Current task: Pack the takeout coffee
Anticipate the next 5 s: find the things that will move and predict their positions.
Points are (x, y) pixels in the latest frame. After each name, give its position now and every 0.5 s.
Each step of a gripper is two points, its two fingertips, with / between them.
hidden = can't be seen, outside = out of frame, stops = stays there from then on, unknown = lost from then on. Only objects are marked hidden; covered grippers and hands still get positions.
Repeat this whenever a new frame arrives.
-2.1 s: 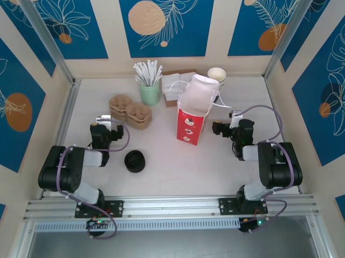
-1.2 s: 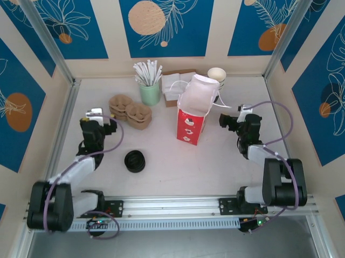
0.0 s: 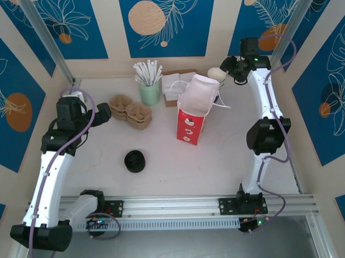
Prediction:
green paper cup: (215, 80) (215, 80) (215, 80) (215, 80) (215, 80) (215, 77) (218, 67) (230, 60) (257, 84) (240, 128) (219, 140)
robot's left gripper: (84, 115)/(105, 108) (84, 116)/(105, 109) (83, 117)/(104, 110) (82, 117)/(103, 110) (79, 118)/(100, 110) (78, 118)/(100, 110) (78, 118)/(100, 110) (79, 117)/(101, 109) (83, 116)/(104, 109) (92, 121)/(111, 115) (106, 135)/(124, 129)
robot's right gripper: (225, 68)/(234, 74) (222, 72)/(229, 76) (222, 75)/(228, 78) (223, 76)/(227, 78) (223, 75)/(226, 76) (223, 76)/(225, 78) (225, 69)/(225, 69) (240, 52)/(240, 52) (278, 87)/(278, 87) (255, 132)/(256, 132) (221, 154)/(222, 154)

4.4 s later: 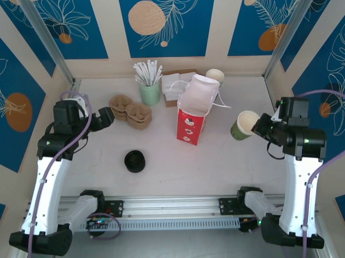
green paper cup: (245, 125) (223, 137) (202, 150) (180, 162) (175, 161) (173, 160) (171, 159) stops
robot's left gripper: (89, 119)/(109, 112) (105, 133)/(123, 127) (110, 140)/(126, 133) (117, 150)/(134, 145) (119, 158)/(132, 154) (123, 161)/(131, 158) (124, 162)/(130, 160) (122, 163)/(128, 162) (124, 161)/(127, 160) stops
robot's right gripper: (260, 126)/(260, 126) (227, 152)/(228, 152) (201, 159)/(201, 159) (190, 158)/(190, 158) (184, 156)/(185, 156) (180, 154)/(181, 154) (176, 153)/(182, 154) (176, 152)/(183, 152) (178, 150)/(185, 150) stops

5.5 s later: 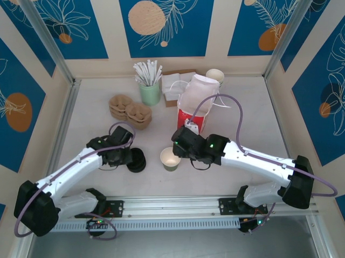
black plastic lid: (134, 157) (136, 147) (140, 144) (141, 143) (142, 142) (144, 141) (153, 138) (161, 146) (165, 150) stops
robot's left gripper: (125, 159)/(126, 159) (126, 149)/(128, 149) (130, 146)/(132, 146) (131, 145)/(133, 144) (132, 144)/(134, 144) (132, 142)/(135, 142) (130, 128)/(143, 134) (139, 131)/(147, 149) (155, 142)/(156, 161) (155, 144)/(156, 156) (156, 148)/(156, 156)
robot's right gripper: (177, 147)/(185, 147) (160, 141)/(168, 141) (149, 143)/(159, 142) (147, 142)/(157, 142) (148, 140)/(155, 140) (151, 140)/(153, 140) (160, 137)/(161, 137) (168, 145)/(169, 145) (173, 149)/(174, 150) stops

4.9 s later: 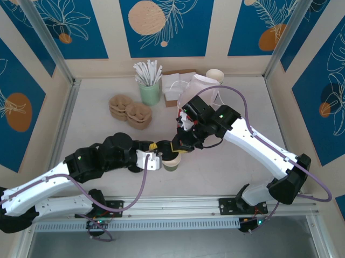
robot's left gripper: (156, 147)/(156, 156) (156, 151)/(156, 154) (159, 150)/(160, 154) (162, 152)/(162, 153) (160, 152)/(160, 152) (156, 153)/(157, 153) (156, 157)/(156, 157) (159, 156)/(159, 156) (161, 157)/(161, 157) (159, 160)/(161, 159) (159, 160)/(162, 159)
robot's right gripper: (173, 150)/(174, 151) (174, 152)/(175, 152) (175, 149)/(178, 150) (175, 144)/(182, 147) (189, 141)/(197, 145) (195, 150)/(202, 153) (191, 152)/(197, 155) (187, 155)/(192, 158) (184, 153)/(191, 155) (181, 153)/(188, 157) (176, 151)/(184, 155)

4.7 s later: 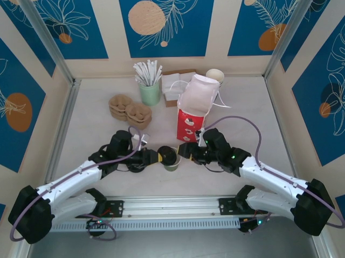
robot's left gripper: (159, 160)/(161, 159) (159, 160)/(162, 159) (159, 161)/(162, 160) (159, 162)/(163, 161) (158, 162)/(165, 160) (158, 155)/(166, 154) (159, 152)/(166, 152) (160, 151)/(167, 151) (162, 153)/(169, 154) (159, 153)/(167, 153) (157, 151)/(166, 152)

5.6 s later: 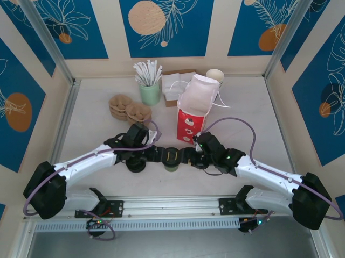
robot's left gripper: (160, 157)/(168, 158) (161, 157)/(169, 157) (162, 156)/(170, 156) (163, 156)/(170, 156) (164, 155)/(170, 156) (164, 155)/(170, 155) (163, 154)/(171, 154) (160, 147)/(169, 148) (142, 129)/(153, 128) (117, 124)/(129, 117) (123, 122)/(130, 116)
robot's right gripper: (177, 157)/(186, 160) (178, 157)/(187, 160) (181, 151)/(190, 155) (179, 151)/(188, 154) (178, 150)/(187, 154) (177, 150)/(186, 154) (177, 151)/(187, 155) (176, 149)/(187, 153) (178, 146)/(188, 150) (182, 141)/(191, 142) (192, 131)/(200, 133)

